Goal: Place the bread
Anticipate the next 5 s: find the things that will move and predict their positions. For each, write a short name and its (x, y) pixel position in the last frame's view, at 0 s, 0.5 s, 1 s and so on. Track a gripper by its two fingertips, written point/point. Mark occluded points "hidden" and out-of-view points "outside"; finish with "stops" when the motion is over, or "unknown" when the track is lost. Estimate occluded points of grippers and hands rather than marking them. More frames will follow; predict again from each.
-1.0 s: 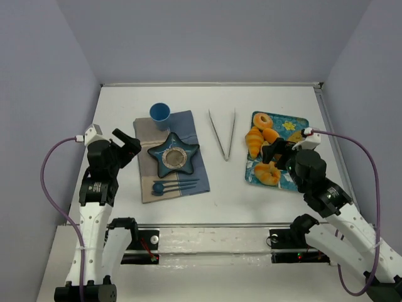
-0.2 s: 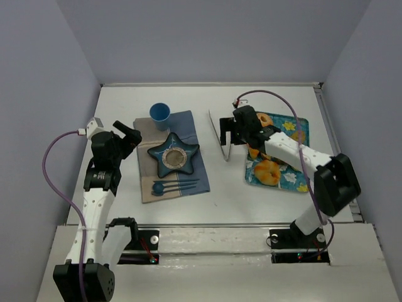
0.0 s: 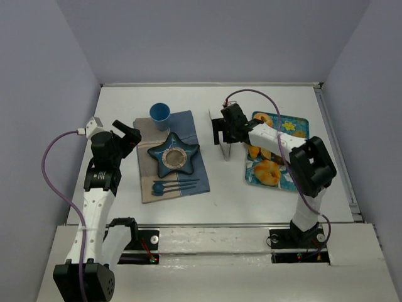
metal tongs: (224, 135) (222, 133) (225, 131) (250, 129) (262, 156) (259, 152) (256, 148) (257, 141) (225, 145) (195, 151) (202, 140)
striped orange croissant: (254, 142) (254, 142) (254, 142) (254, 142) (254, 142) (254, 142) (252, 139) (249, 129) (211, 135) (174, 149) (173, 153)
robot's right gripper: (217, 140)/(236, 137) (213, 138)/(231, 136) (222, 137)/(225, 137) (251, 135)/(256, 135) (258, 159)/(270, 160) (256, 158)/(271, 158) (253, 152)/(267, 151) (257, 149)/(266, 149) (223, 148)/(230, 144) (189, 162)/(197, 155) (189, 154)/(201, 146)

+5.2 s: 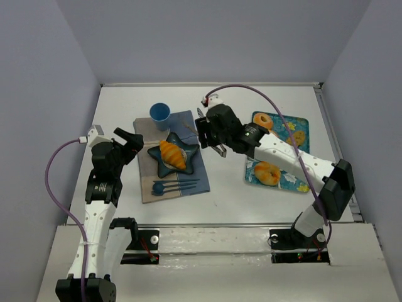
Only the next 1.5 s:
metal tongs: (205, 135) (221, 138) (223, 148) (220, 149)
robot's right gripper: (200, 137)/(213, 132) (219, 140)/(234, 138) (218, 142)/(238, 140) (238, 131)/(260, 132)

